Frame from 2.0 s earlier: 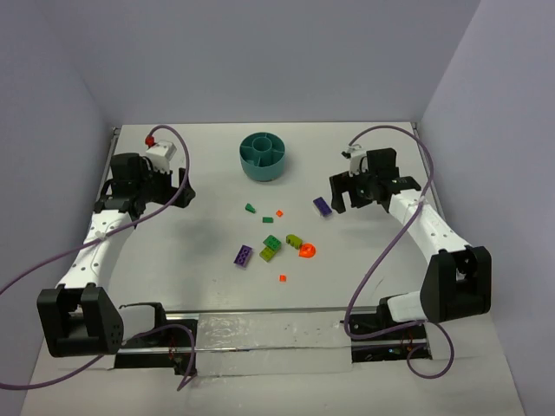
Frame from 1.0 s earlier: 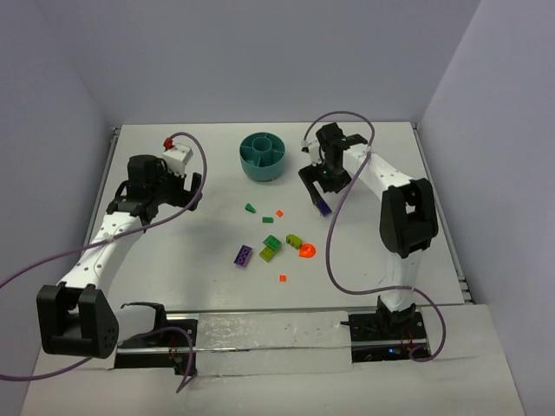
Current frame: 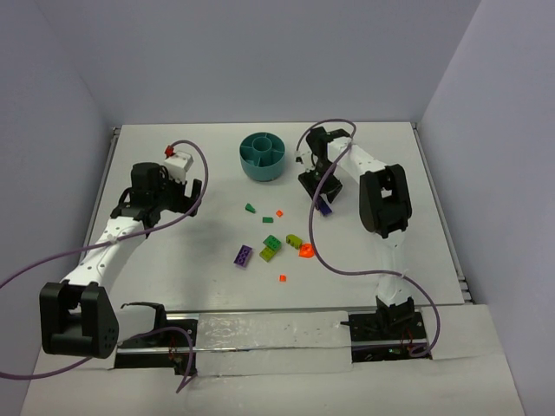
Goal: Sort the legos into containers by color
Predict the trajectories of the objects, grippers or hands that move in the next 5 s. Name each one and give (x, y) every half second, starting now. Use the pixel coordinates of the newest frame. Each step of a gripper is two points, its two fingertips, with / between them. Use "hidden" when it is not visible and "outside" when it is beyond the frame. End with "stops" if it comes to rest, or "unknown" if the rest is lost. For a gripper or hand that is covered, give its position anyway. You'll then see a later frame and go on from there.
dark purple flat lego: (323, 206) (320, 204) (302, 194) (275, 199) (264, 203) (266, 202) (271, 198) (281, 194) (290, 187) (293, 183) (295, 181)
small white lego: hidden hidden hidden (257, 198) (254, 200) (253, 204) (253, 209) (243, 185) (240, 159) (246, 151) (249, 154)
robot's left gripper: (175, 191)/(201, 200) (175, 191)/(201, 200) (209, 188)/(224, 202) (238, 186)/(242, 200) (250, 191)/(253, 204) (252, 194)/(253, 198) (250, 199)/(251, 204) (236, 187)/(240, 191) (224, 150)/(231, 153) (238, 140)/(244, 144) (242, 148)/(248, 152)
robot's right gripper: (317, 209)/(329, 203) (318, 210)/(325, 206) (294, 188)/(299, 184) (262, 202)/(263, 199) (258, 206)/(258, 203) (258, 207)/(258, 203) (263, 203)/(263, 199) (274, 197)/(275, 192) (286, 184)/(290, 180) (288, 183)/(293, 179) (290, 182)/(294, 178)

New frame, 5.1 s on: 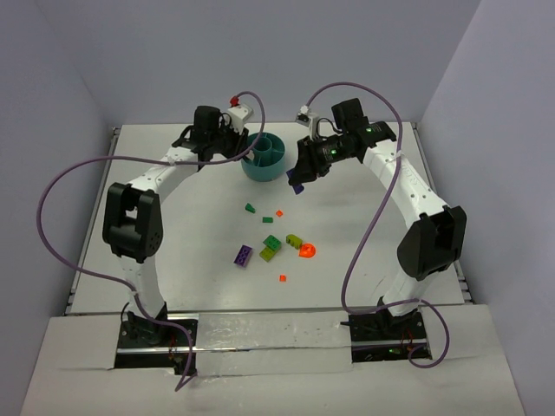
dark purple flat lego: (295, 181) (294, 170) (291, 148) hidden hidden hidden hidden hidden hidden hidden hidden
robot's left gripper: (243, 147)/(249, 151) (244, 147)/(250, 151) (239, 139)/(258, 150) (186, 121)/(210, 126) (186, 136)/(209, 138) (186, 137)/(209, 140) (186, 138)/(209, 140) (186, 141)/(209, 143) (184, 155)/(208, 159) (234, 231)/(251, 248) (237, 247)/(257, 262)
robot's right gripper: (290, 182)/(295, 178) (289, 173)/(295, 170) (289, 146)/(297, 144) (263, 131)/(273, 129) (257, 132)/(267, 129) (253, 136)/(263, 134) (258, 134)/(268, 131) (255, 137)/(268, 134) (248, 138)/(273, 132) (330, 104)/(360, 107) (347, 136)/(376, 140)

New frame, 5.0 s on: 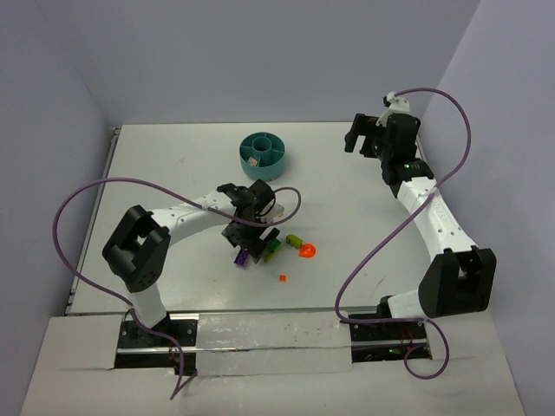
purple studded lego brick: (243, 256) (243, 256) (242, 253) (240, 256) (238, 256) (238, 256) (237, 255) hidden (250, 138) (259, 135) (262, 140)
robot's left gripper: (237, 247)/(257, 262) (235, 252)/(252, 263) (243, 245)/(251, 250) (234, 249)/(251, 258) (235, 253)/(245, 259) (232, 254)/(246, 262) (244, 236)/(251, 241) (237, 127)/(246, 130) (247, 128)/(255, 130) (255, 129)/(262, 132) (259, 133)/(266, 136)
robot's right gripper: (347, 136)/(376, 140) (348, 137)/(377, 140) (348, 137)/(376, 141) (347, 138)/(376, 141) (347, 138)/(375, 141) (347, 138)/(375, 140) (346, 139)/(374, 141) (344, 140)/(372, 141) (341, 143)/(369, 143) (339, 146)/(365, 147) (337, 149)/(364, 149)

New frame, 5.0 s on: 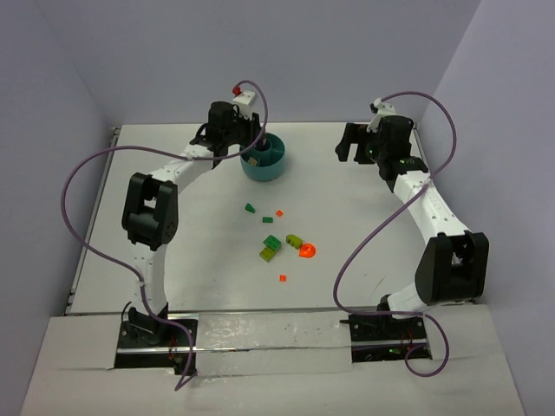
lime curved lego: (294, 241) (294, 241) (294, 241) (294, 241) (294, 241) (294, 241) (294, 241) (291, 235) (295, 166) (283, 148) (274, 154)
robot's left gripper: (259, 133)/(266, 135) (258, 130)/(269, 133) (255, 127)/(268, 132) (231, 152)/(245, 158) (226, 192)/(237, 199) (224, 191)/(236, 197) (224, 192)/(236, 199) (223, 193)/(235, 199) (210, 180)/(232, 185) (202, 171)/(225, 170) (201, 172)/(223, 170)
robot's right gripper: (337, 148)/(364, 149) (337, 149)/(364, 149) (333, 155)/(359, 153) (299, 193)/(320, 178) (290, 226)/(301, 215) (290, 241)/(298, 232) (290, 243)/(297, 236) (290, 241)/(294, 236) (296, 154)/(302, 154) (284, 143)/(288, 147) (274, 149)/(278, 154)

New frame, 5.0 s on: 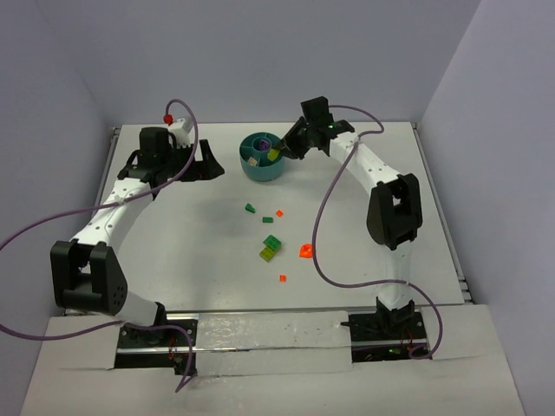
lime curved lego: (274, 153) (272, 160) (270, 162) (268, 164) (268, 165) (268, 165) (268, 165) (268, 165) (268, 165) (268, 165) hidden
green square lego brick: (272, 244) (272, 244) (272, 244) (272, 244) (272, 244) (272, 244) (272, 244) (272, 244) (272, 244) (272, 241) (267, 198)
lime lego brick: (269, 252) (269, 252) (269, 252) (269, 252) (269, 252) (269, 252) (269, 252) (269, 252) (269, 252) (270, 249) (271, 205)
robot's left gripper: (201, 172)/(223, 170) (200, 172)/(222, 170) (199, 172)/(221, 169) (200, 172)/(222, 169) (197, 169)/(219, 170) (222, 191)/(242, 204) (265, 229)/(259, 254) (280, 234)/(271, 252) (280, 238)/(273, 251) (277, 240)/(273, 248) (277, 221)/(275, 229)
robot's right gripper: (275, 148)/(279, 153) (272, 155)/(276, 160) (270, 152)/(274, 157) (266, 147)/(274, 158) (269, 157)/(281, 164) (283, 221)/(297, 219) (321, 217)/(344, 215) (320, 219)/(343, 218) (321, 220)/(343, 219) (319, 220)/(341, 220) (308, 216)/(322, 217)

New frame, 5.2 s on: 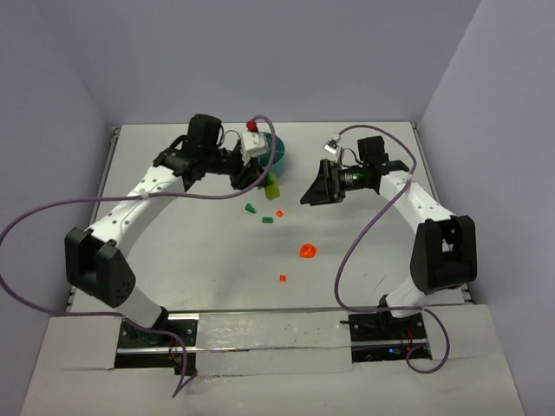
green square lego brick: (265, 180) (263, 178) (259, 180) (259, 180) (259, 180) (253, 175) (237, 166) (220, 157) stops
lime lego brick: (271, 187) (271, 184) (268, 183) (268, 182) (268, 181) (278, 179) (284, 161) (284, 151) (280, 154) (275, 156) (273, 160)
robot's left gripper: (266, 175)/(269, 184) (258, 176)/(264, 182) (255, 175)/(262, 179) (255, 173)/(263, 177) (255, 173)/(263, 176) (248, 167)/(256, 170) (235, 160)/(243, 162) (214, 152)/(223, 153) stops
robot's right gripper: (300, 201)/(309, 203) (285, 183)/(296, 184) (275, 176)/(288, 179) (266, 177)/(277, 180) (267, 180)/(270, 181) (275, 179)/(280, 181) (282, 158)/(288, 160) (282, 152)/(288, 157) (278, 156)/(283, 161) (272, 155)/(278, 160) (266, 156)/(277, 167)

